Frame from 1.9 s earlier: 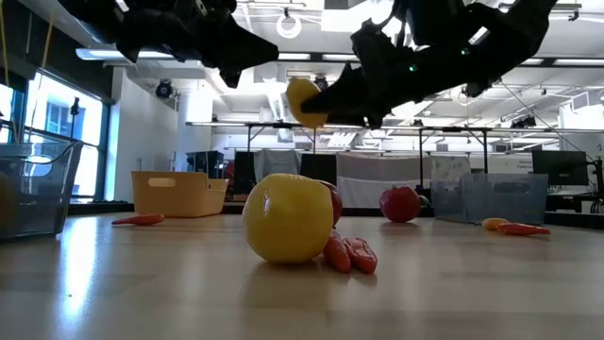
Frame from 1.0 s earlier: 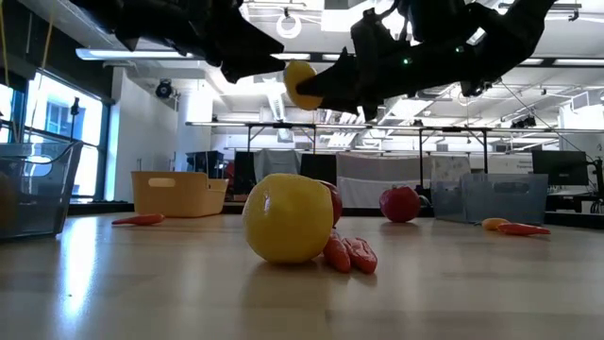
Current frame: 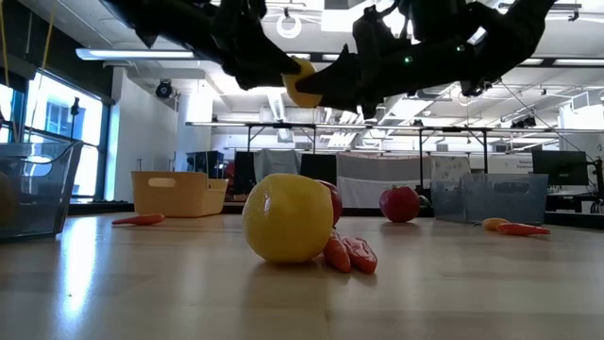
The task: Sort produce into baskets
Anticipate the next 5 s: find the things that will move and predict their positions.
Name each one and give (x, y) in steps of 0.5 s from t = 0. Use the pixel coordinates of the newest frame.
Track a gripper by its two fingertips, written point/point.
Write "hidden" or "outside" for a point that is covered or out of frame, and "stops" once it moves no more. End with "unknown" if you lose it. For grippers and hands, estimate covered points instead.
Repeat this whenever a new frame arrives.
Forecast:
yellow lemon: (302, 83) (302, 81) (277, 66) (182, 42) (96, 35) hidden hidden hidden hidden hidden hidden
robot's left gripper: (298, 82)/(298, 70) (303, 77)/(303, 69) (289, 53)/(287, 45) (200, 50)/(187, 34) (85, 46)/(51, 13) (80, 62)/(46, 31) outside outside outside (165, 33)/(165, 33) (228, 101)/(211, 92)
robot's right gripper: (299, 91)/(303, 100) (299, 91)/(303, 100) (297, 89)/(304, 103) (299, 95)/(305, 109) (299, 97)/(305, 111) (299, 96)/(305, 113) (300, 99)/(306, 115) (301, 105)/(308, 120) (304, 112)/(310, 127) (307, 118)/(311, 133) (304, 106)/(305, 124)

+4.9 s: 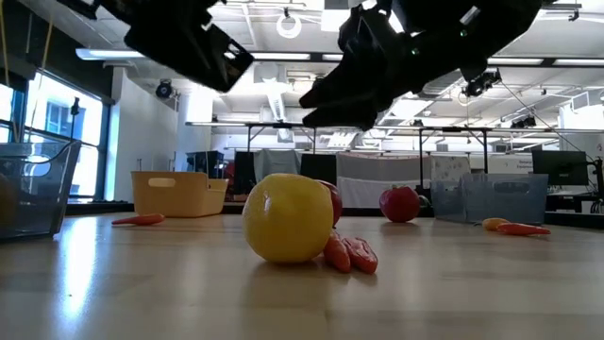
yellow lemon: (288, 218) (288, 218) (288, 218) (292, 219) (295, 219) (212, 139) (135, 120) (62, 142) (19, 167) (19, 197) (19, 203)
robot's left gripper: (221, 89)/(211, 83) (266, 115)/(224, 105) (298, 146)/(247, 141) (322, 181)/(257, 189) (310, 218)/(250, 226) (244, 165)/(209, 165) (93, 88)/(58, 70) (39, 131)/(10, 120) (40, 155)/(4, 145) (54, 146)/(5, 133) (34, 101)/(17, 93)
robot's right gripper: (302, 107)/(304, 124) (316, 136)/(317, 143) (320, 149)/(322, 153) (323, 152)/(326, 159) (324, 154)/(327, 160) (323, 153)/(326, 159) (323, 152)/(325, 158) stops

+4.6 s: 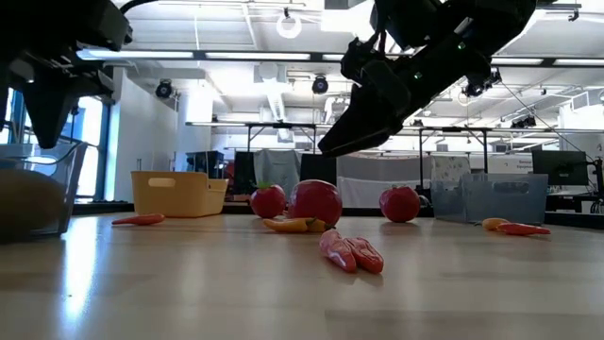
red apple: (315, 204) (315, 204) (315, 204) (315, 204) (315, 204) (315, 204) (315, 204) (315, 204) (319, 204) (336, 196) (367, 148)
robot's left gripper: (50, 147)/(3, 135) (49, 79)/(45, 77) (186, 46)/(186, 46) (239, 48)/(239, 48) (265, 72)/(265, 72) (268, 85)/(268, 85) (266, 90)/(266, 90) (261, 103)/(261, 103) (260, 104)/(260, 104) (260, 104)/(260, 104) (271, 114)/(271, 114)
robot's right gripper: (321, 149)/(324, 157) (321, 150)/(323, 151) (304, 150)/(304, 150) (304, 149)/(304, 149) (306, 157)/(306, 157) (310, 163)/(310, 163) (304, 169)/(311, 175) (298, 152)/(323, 168) (306, 194)/(331, 201) (321, 202)/(337, 208) (359, 143)/(371, 149)

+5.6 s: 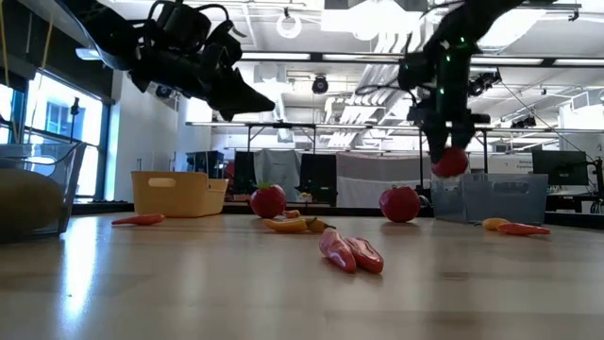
red apple: (449, 161) (455, 180) (453, 195) (442, 201) stops
robot's left gripper: (274, 106)/(274, 106) (273, 107)/(273, 107) (272, 109)/(272, 109) (271, 110)/(271, 110) (268, 118)/(268, 118) (257, 126)/(257, 126) (256, 160)/(247, 156) (276, 198)/(265, 198) (271, 227)/(265, 228) (252, 182)/(252, 182) (197, 151)/(197, 151)
robot's right gripper: (438, 164)/(454, 164) (446, 188)/(464, 187) (443, 201)/(462, 200) (434, 199)/(458, 196) (408, 157)/(426, 156) (365, 149)/(366, 149) (345, 148)/(346, 148) stops

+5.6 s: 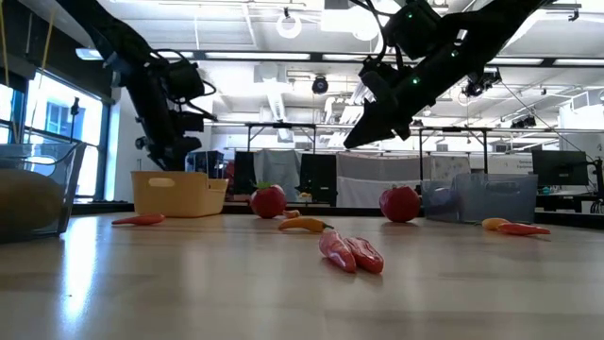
orange chili pepper: (305, 225) (305, 225) (305, 225) (302, 224) (270, 157) (248, 116) (247, 115) (237, 125) (219, 138) hidden hidden
robot's left gripper: (180, 180)/(184, 181) (209, 153)/(214, 153) (228, 101)/(231, 99) (241, 95)/(241, 93) (239, 99)/(233, 96) (240, 115)/(233, 116) (241, 107)/(239, 107) (233, 117)/(233, 117) (205, 134)/(205, 134) (177, 162)/(178, 163) (195, 139)/(201, 141)
robot's right gripper: (345, 147)/(345, 147) (333, 136)/(340, 146) (319, 210)/(328, 212) (321, 230)/(322, 231) (284, 163)/(285, 163) (261, 125)/(261, 125) (260, 123)/(260, 124) (257, 124)/(266, 133) (261, 136)/(272, 145) (269, 152)/(281, 161) (290, 183)/(308, 187)

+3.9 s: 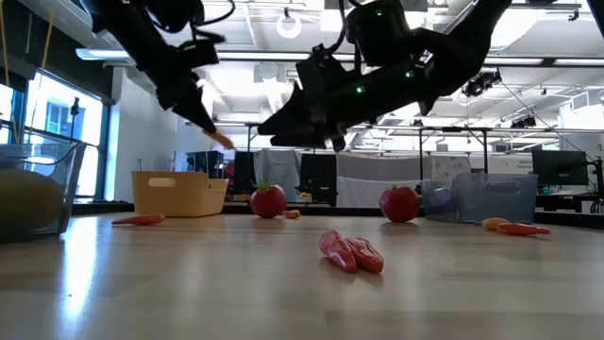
robot's left gripper: (215, 129)/(215, 129) (177, 157)/(178, 158) (187, 149)/(193, 152) (205, 117)/(210, 116) stops
robot's right gripper: (260, 133)/(271, 143) (267, 147)/(278, 156) (288, 177)/(305, 182) (290, 207)/(307, 209) (301, 216)/(310, 217) (298, 202)/(315, 203) (296, 196)/(315, 202) (298, 204)/(318, 210) (293, 212)/(313, 218) (290, 206)/(309, 208) (283, 205)/(295, 203)

